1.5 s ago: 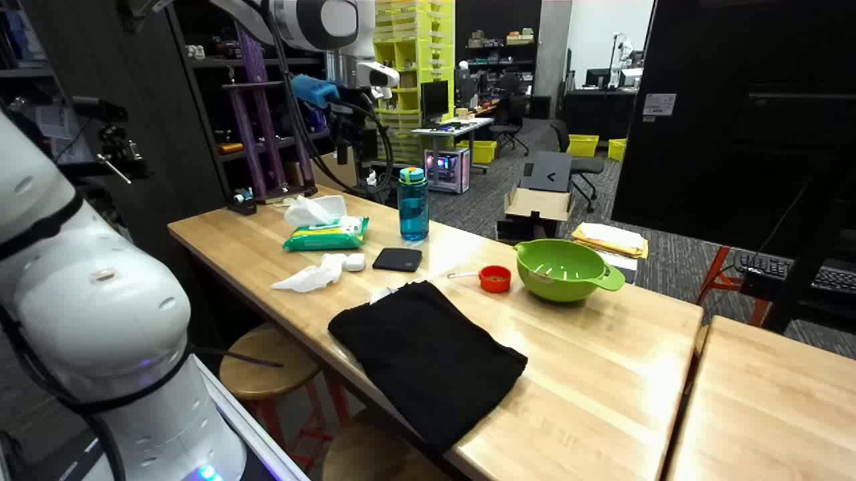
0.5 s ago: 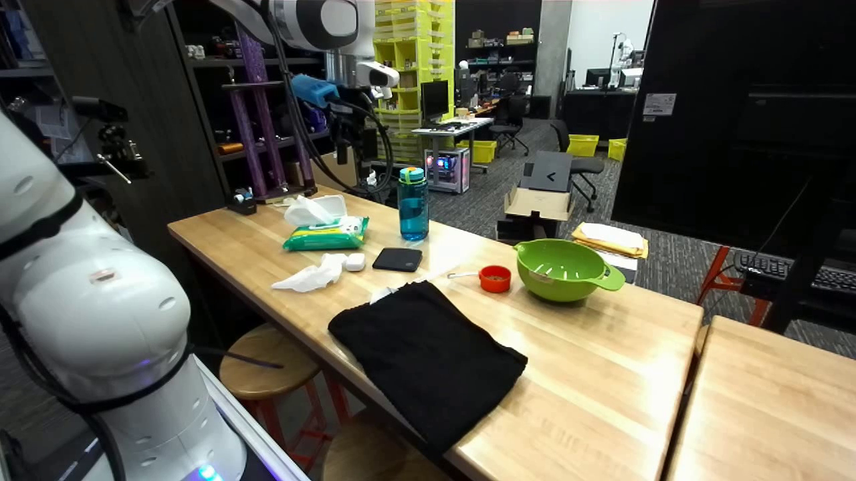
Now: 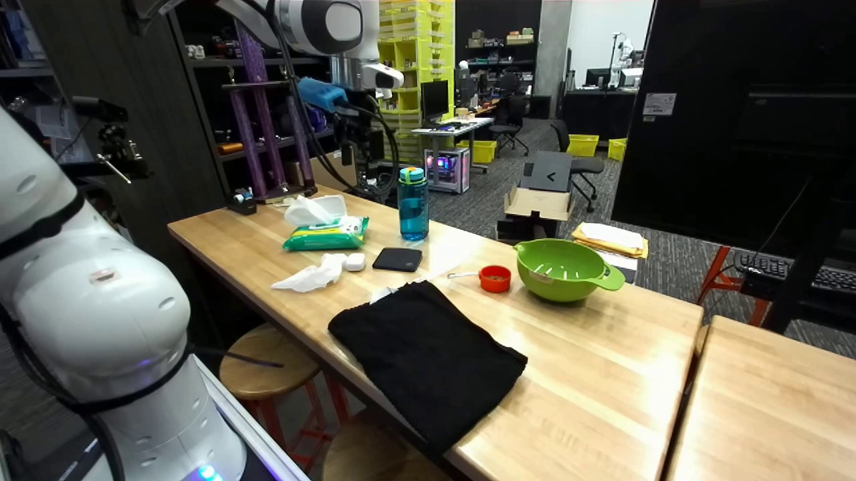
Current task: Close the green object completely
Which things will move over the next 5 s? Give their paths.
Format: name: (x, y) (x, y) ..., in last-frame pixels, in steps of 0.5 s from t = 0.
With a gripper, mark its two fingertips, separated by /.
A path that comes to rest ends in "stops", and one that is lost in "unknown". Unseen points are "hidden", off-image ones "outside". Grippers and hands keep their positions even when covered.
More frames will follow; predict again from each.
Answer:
gripper: (371, 179)/(349, 166) (384, 183)/(357, 172) (370, 183)/(341, 174) (370, 184)/(339, 179) (360, 184)/(330, 181) (355, 183)/(326, 183) (356, 184)/(327, 184) (356, 184)/(327, 184) (360, 185)/(333, 186) (359, 187)/(333, 188) (346, 192)/(320, 192)

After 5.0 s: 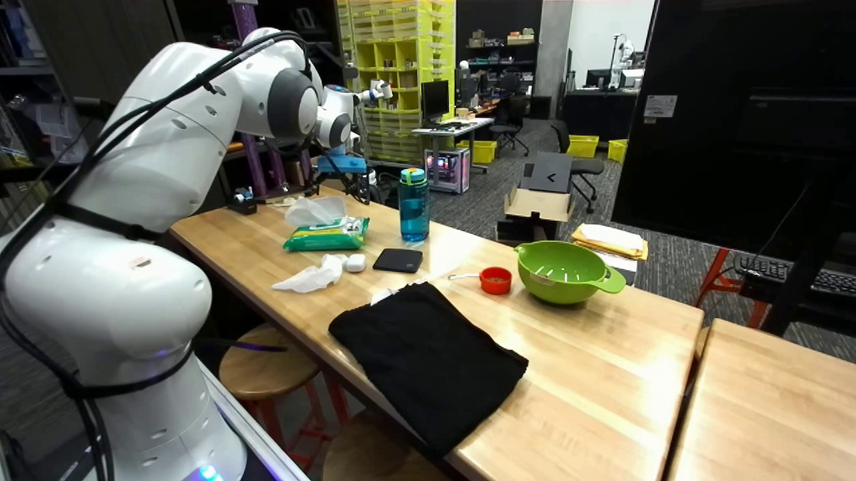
gripper: (346, 192)/(320, 192) (337, 192)/(314, 192) (327, 195)/(319, 195) (322, 197)/(322, 197) (321, 197)/(321, 197) (318, 195)/(318, 195) (319, 202)/(318, 202) (322, 203)/(322, 203) (319, 209)/(319, 209) (321, 215)/(321, 215) (326, 221)/(326, 221)

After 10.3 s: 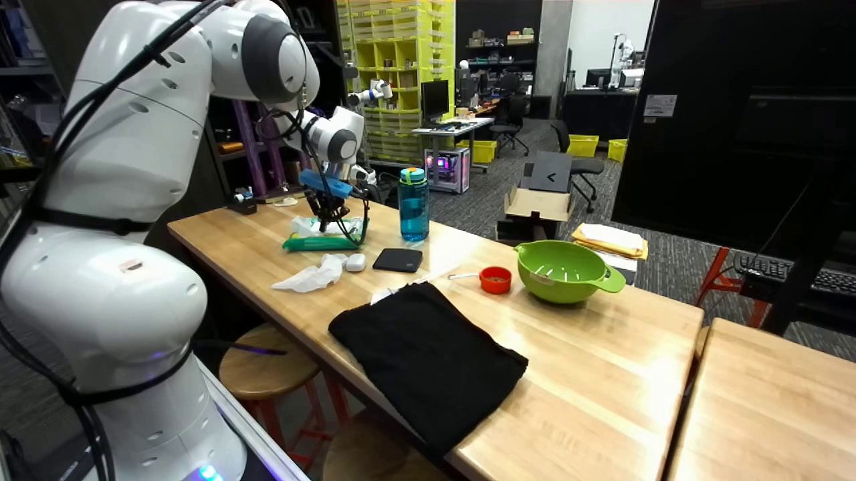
gripper: (324, 230)/(323, 230) (325, 230)/(325, 230) (328, 231)/(327, 231) (326, 229)/(326, 229) (324, 231)/(324, 231) (322, 231)/(322, 231) (319, 223)/(319, 223) (324, 225)/(324, 225) (324, 228)/(324, 228) (327, 223)/(326, 222) (328, 208)/(328, 207)

